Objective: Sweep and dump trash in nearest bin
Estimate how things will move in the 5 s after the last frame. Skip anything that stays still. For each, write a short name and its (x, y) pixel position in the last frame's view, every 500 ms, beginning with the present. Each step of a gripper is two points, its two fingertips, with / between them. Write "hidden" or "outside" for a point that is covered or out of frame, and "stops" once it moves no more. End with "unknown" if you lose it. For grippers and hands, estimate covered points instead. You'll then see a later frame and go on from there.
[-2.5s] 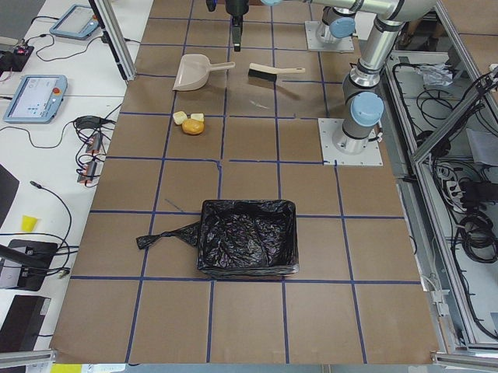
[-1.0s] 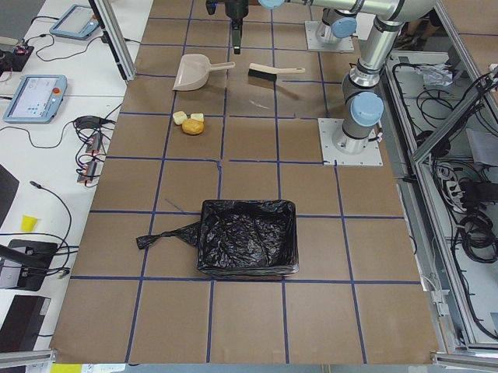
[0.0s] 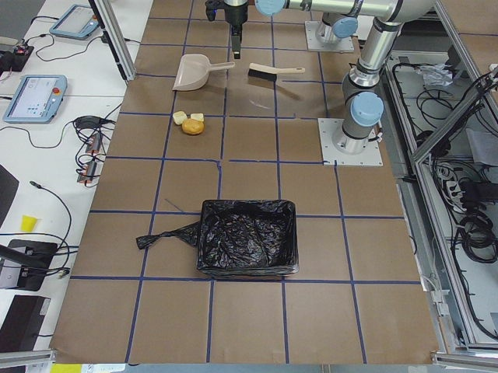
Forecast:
beige dustpan: (197, 72) (197, 72) (197, 72) (197, 72) (197, 72) (197, 72) (195, 70) (191, 66) (188, 63) (187, 76) (187, 89)
robot's left gripper: (238, 59)/(239, 45) (233, 66)/(234, 51) (227, 65)/(230, 50) (221, 66)/(224, 52) (223, 73)/(225, 59) (226, 73)/(228, 60) (225, 74)/(226, 63) (224, 71)/(225, 66) (218, 67)/(219, 62) (214, 78)/(217, 73) (214, 98)/(219, 93)
robot's right gripper: (246, 8)/outside outside outside stops

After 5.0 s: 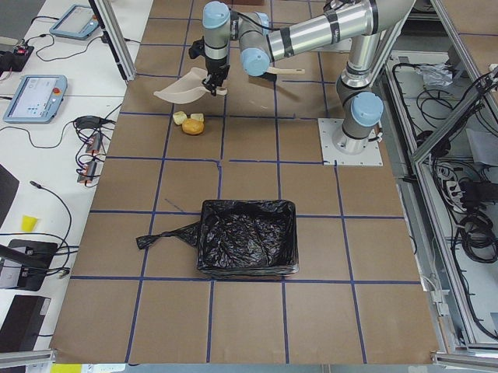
beige dustpan: (187, 87) (186, 115) (188, 131) (189, 143) (190, 147) stops
robot's left gripper: (214, 95)/(219, 91) (210, 128)/(216, 124) (198, 153)/(206, 150) (195, 164)/(204, 162) (195, 170)/(203, 168) stops
robot's right gripper: outside outside outside (252, 22)/(256, 12) (263, 42)/(270, 32) (274, 60)/(283, 52) (281, 68)/(291, 59) (287, 71)/(296, 63) (288, 74)/(297, 65) (288, 77)/(297, 68) (289, 79)/(296, 71)

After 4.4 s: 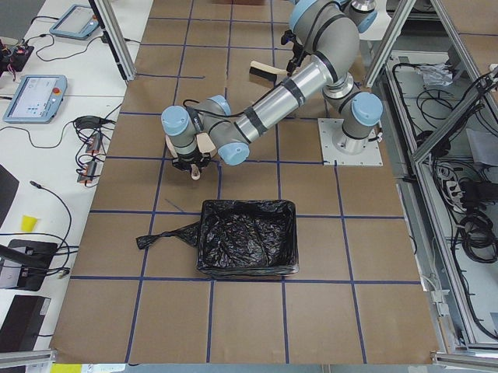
beige hand brush with black bristles: (272, 72) (272, 72) (272, 72) (272, 72) (270, 72) (269, 71) (261, 72) (247, 75) (232, 78) (216, 88) (205, 92)
robot's right gripper: (288, 77)/(297, 68) (289, 79)/(296, 70) (288, 79)/(295, 71) (287, 78)/(292, 73) (287, 77)/(290, 74) (287, 77)/(289, 74) (282, 76)/(284, 73) (269, 75)/(270, 72) (253, 76)/(253, 72) (236, 85)/(235, 81) (223, 84)/(222, 80)

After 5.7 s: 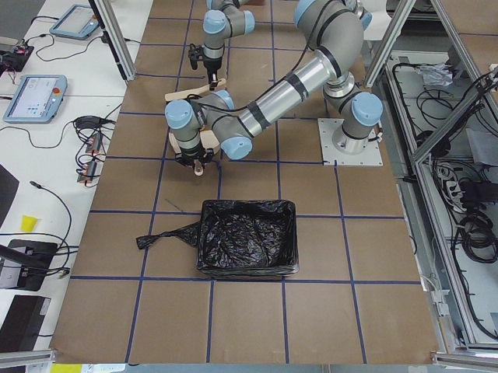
beige dustpan: (195, 145) (195, 145) (195, 145) (195, 145) (195, 145) (196, 143) (195, 142) (193, 142) (191, 142) (209, 168) (227, 194)
beige hand brush with black bristles: (191, 95) (198, 100) hidden hidden hidden hidden (207, 88) (228, 74) (248, 61) (254, 61) (259, 62)
orange-brown potato: hidden hidden hidden hidden hidden hidden hidden hidden (199, 149) (219, 174) (240, 200)
yellow food chunk: hidden hidden hidden hidden hidden hidden hidden hidden (185, 142) (203, 169) (220, 197)
pale yellow food wedge: hidden hidden hidden hidden (211, 137) (210, 135) (209, 134) (207, 134) (206, 134) (224, 158) (243, 181)
robot's left gripper: (196, 168)/(204, 167) (196, 168)/(204, 167) (196, 168)/(203, 166) (196, 167)/(204, 166) (197, 168)/(204, 166) (198, 167)/(206, 165) (199, 164)/(206, 162) (200, 167)/(207, 165) (210, 177)/(217, 174) (226, 195)/(233, 190) (257, 226)/(264, 219)
robot's right gripper: (211, 90)/(210, 86) (214, 96)/(213, 92) (222, 104)/(221, 100) (232, 116)/(232, 112) (235, 119)/(235, 116) (227, 107)/(227, 104) (217, 87)/(217, 83) (235, 69)/(235, 66) (268, 58)/(268, 54) (279, 59)/(278, 56) (281, 59)/(280, 56)

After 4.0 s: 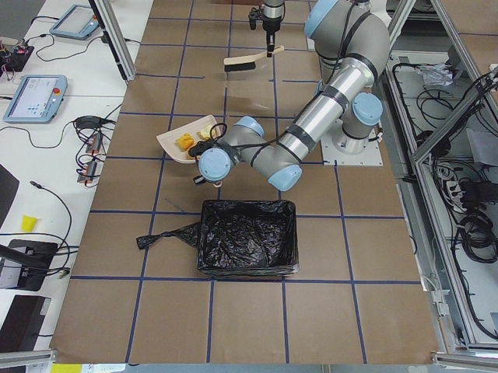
beige dustpan: (191, 142) (209, 168) (227, 194) (245, 216) (263, 233) (268, 245) (266, 250) (264, 250) (248, 232) (221, 198) (204, 169)
beige hand brush with black bristles: (248, 61) (254, 61) (259, 62) (263, 63) (265, 66) (266, 68) (266, 70) (266, 72) hidden hidden hidden
orange-brown potato: (199, 148) (219, 174) (239, 200) (258, 220) (274, 235) (273, 238) (260, 233) (247, 226) (241, 223) stops
yellow food chunk: (185, 141) (203, 169) (220, 197) (237, 218) (253, 234) (252, 237) (242, 234) (235, 234) stops
pale yellow food wedge: (205, 134) (224, 157) (243, 181) hidden hidden hidden hidden hidden hidden (279, 231) (279, 231)
robot's left gripper: (209, 177)/(217, 174) (225, 195)/(233, 189) (257, 225)/(263, 218) (290, 249)/(297, 241) (307, 261)/(314, 252) (312, 267)/(319, 258) (305, 266)/(312, 258) (303, 266)/(310, 257) (296, 247)/(304, 239) (259, 210)/(268, 204) (225, 176)/(234, 171)
robot's right gripper: (268, 58)/(268, 54) (279, 59)/(278, 56) (281, 59)/(280, 56) (281, 60)/(281, 57) (285, 63)/(284, 60) (285, 66)/(285, 63) (285, 69)/(285, 66) (286, 70)/(285, 67) (285, 70)/(285, 67) (285, 71)/(283, 61) (274, 61)/(272, 49)

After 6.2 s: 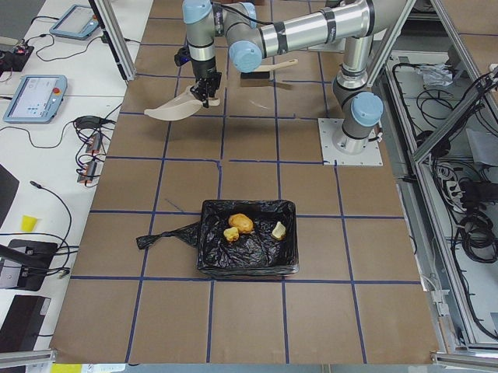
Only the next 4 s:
beige dustpan: (180, 105) (180, 89) (183, 78) (187, 69) (191, 70) (195, 72) stops
robot's left gripper: (207, 108)/(212, 104) (207, 89)/(211, 84) (210, 76)/(213, 71) (215, 68)/(216, 64) (220, 71)/(220, 67) (223, 72)/(224, 68) (221, 72)/(223, 60) (215, 73)/(216, 59) (220, 74)/(222, 59)
robot's right gripper: (248, 21)/(249, 10) (238, 1)/outside outside outside outside stops

